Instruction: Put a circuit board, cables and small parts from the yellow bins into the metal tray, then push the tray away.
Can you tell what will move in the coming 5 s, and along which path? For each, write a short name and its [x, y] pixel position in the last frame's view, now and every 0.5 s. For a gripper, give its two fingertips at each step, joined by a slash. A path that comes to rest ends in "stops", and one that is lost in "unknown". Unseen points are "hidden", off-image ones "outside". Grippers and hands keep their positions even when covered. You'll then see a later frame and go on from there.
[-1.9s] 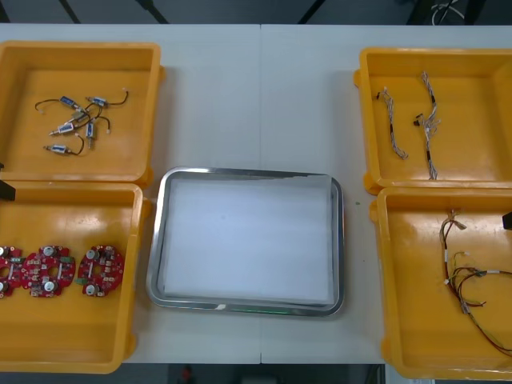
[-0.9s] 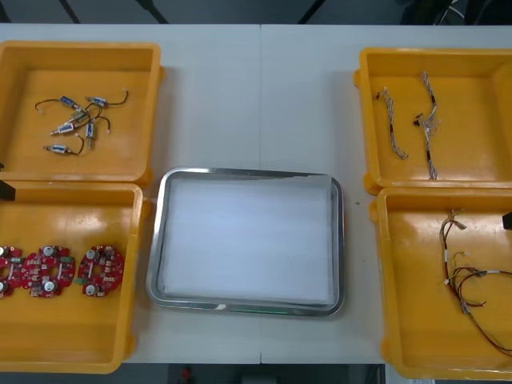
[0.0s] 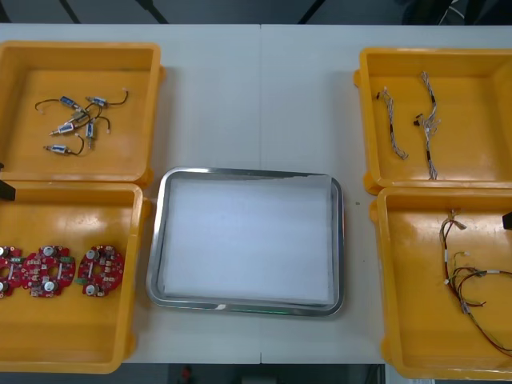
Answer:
left gripper: [3, 166]/[14, 195] [3, 166]/[14, 195] [3, 166]/[14, 195] [3, 166]/[14, 195] [3, 180]/[12, 207] outside outside outside [8, 224]/[0, 244] [7, 225]/[0, 247] [10, 236]/[0, 256]
right gripper: [504, 222]/[510, 196] [504, 222]/[510, 196] [504, 222]/[510, 196] [505, 225]/[510, 200] outside outside outside [509, 278]/[510, 249] [496, 289]/[500, 260] [490, 284]/[494, 266] [493, 277]/[496, 267]

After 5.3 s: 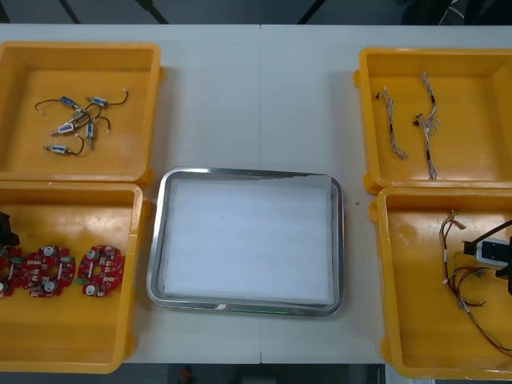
red circuit board: [3, 271] [3, 271] [3, 272] [2, 272] [2, 272] hidden hidden [20, 242] [66, 239] [130, 246] [163, 257]
red, black and yellow cable: [489, 275] [494, 262] [492, 238] [481, 212] [476, 211] [473, 211] stops
left gripper: [13, 244]/[0, 262] [11, 248]/[0, 264] [8, 252]/[0, 264] [5, 254]/[0, 260] [4, 254]/[0, 260] outside outside outside [70, 217]/[58, 224] [129, 224]/[118, 232] [159, 236]/[149, 244]
right gripper: [496, 274]/[498, 267] outside outside outside [497, 216]/[501, 210] [491, 216]/[495, 210] [485, 215]/[489, 210] stops

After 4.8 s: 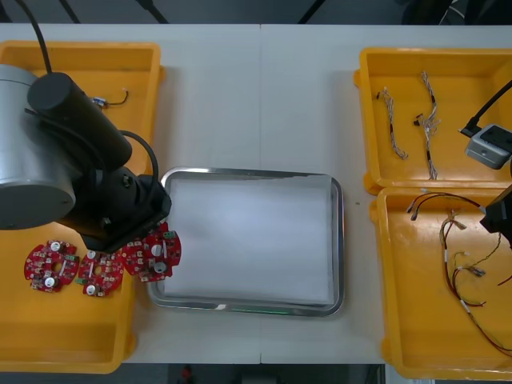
red circuit board: [150, 253] [181, 264] [191, 266] [198, 262] stops
red, black and yellow cable: [470, 212] [470, 212] [470, 212] [470, 212] [466, 214] [449, 221] [424, 231] [365, 245] [313, 247] [284, 263] [277, 269]
left gripper: [147, 231]/[137, 239] [176, 244]/[166, 251] [187, 247]/[177, 254] [195, 243]/[182, 252] [193, 229]/[166, 250] [145, 192]/[113, 214] [96, 156]/[61, 179] [47, 129]/[15, 153] [23, 115]/[0, 139] [15, 100]/[0, 123] [27, 99]/[2, 121]
right gripper: [485, 215]/[489, 210] [485, 215]/[489, 210] [485, 215]/[489, 210] [485, 215]/[489, 210] [481, 216]/[485, 211] [464, 221]/[468, 216] [438, 229]/[442, 223] [376, 241]/[379, 235] [320, 240]/[322, 234] [283, 257]/[285, 250] [278, 263]/[281, 254]

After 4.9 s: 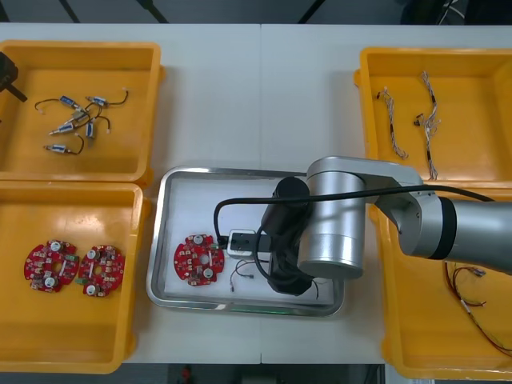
small blue solenoid with wire: [64, 102] [64, 102] [64, 102] [64, 102] hidden hidden hidden [67, 106] [50, 95] [52, 82] [95, 91]
left gripper: [25, 100]/[0, 122] [35, 95]/[10, 115] [45, 89]/[20, 109] [54, 84]/[30, 102] [64, 90]/[41, 108] [73, 97]/[53, 114] [73, 103]/[61, 114] [72, 104]/[64, 112] [56, 93]/[48, 100] [59, 80]/[49, 87] [101, 90]/[91, 99]
right gripper: [276, 266]/[278, 258] [288, 255]/[292, 239] [299, 244]/[307, 219] [311, 234]/[322, 200] [361, 200]/[371, 167] [410, 166]/[420, 133] [443, 140]/[451, 108] [448, 129]/[461, 102] [435, 135]/[456, 119] [422, 148]/[448, 142] [418, 152]/[441, 151]

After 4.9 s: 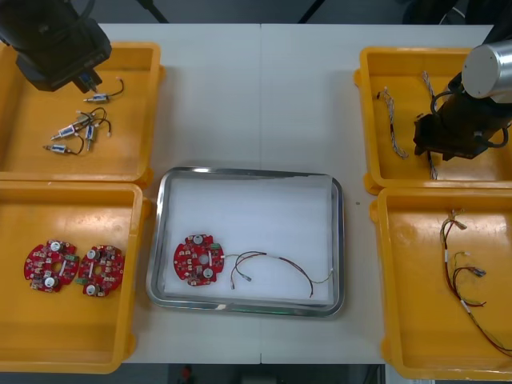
small blue solenoid with wire: [88, 83] [122, 123] [152, 157] [167, 172] hidden hidden hidden [201, 203] stops
white and black twisted cable: [429, 147] [427, 147] [428, 148] [439, 145] [450, 134] [449, 128] [441, 129] [437, 130] [403, 148] [347, 177] [291, 205]
left gripper: [94, 82]/[85, 91] [127, 122]/[117, 131] [156, 155]/[147, 164] [183, 179]/[175, 186] [204, 196]/[196, 204] [209, 200]/[200, 208] [216, 198]/[196, 214] [200, 171]/[170, 194] [154, 143]/[125, 167] [102, 125]/[76, 150] [50, 108]/[27, 133]
right gripper: [418, 152]/[443, 151] [420, 152]/[433, 152] [423, 149]/[430, 149] [434, 141]/[440, 138] [448, 132]/[453, 127] [449, 128]/[453, 123] [441, 131]/[445, 125] [438, 132]/[442, 127] [405, 150]/[409, 145] [351, 179]/[353, 173] [296, 209]/[298, 202]

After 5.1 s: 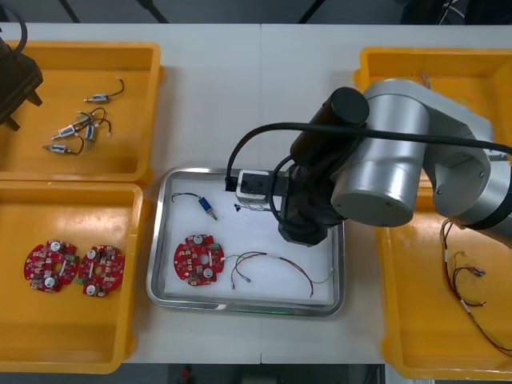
white and black twisted cable: [280, 211] [280, 216] [280, 220] stops
left gripper: [40, 104]/[17, 130] [44, 112]/[22, 136] [49, 119]/[28, 143] [55, 126]/[36, 149] [64, 131]/[46, 153] [64, 134]/[47, 156] [61, 137]/[45, 159] [59, 142]/[44, 162] [56, 146]/[46, 159] stops
right gripper: [286, 214]/[287, 208] [284, 221]/[286, 211] [282, 228]/[285, 213] [292, 223]/[297, 201] [309, 208]/[318, 178] [358, 174]/[367, 142] [422, 164]/[430, 132] [470, 174]/[481, 141] [482, 183]/[495, 150] [485, 194]/[498, 161] [481, 206]/[493, 175]

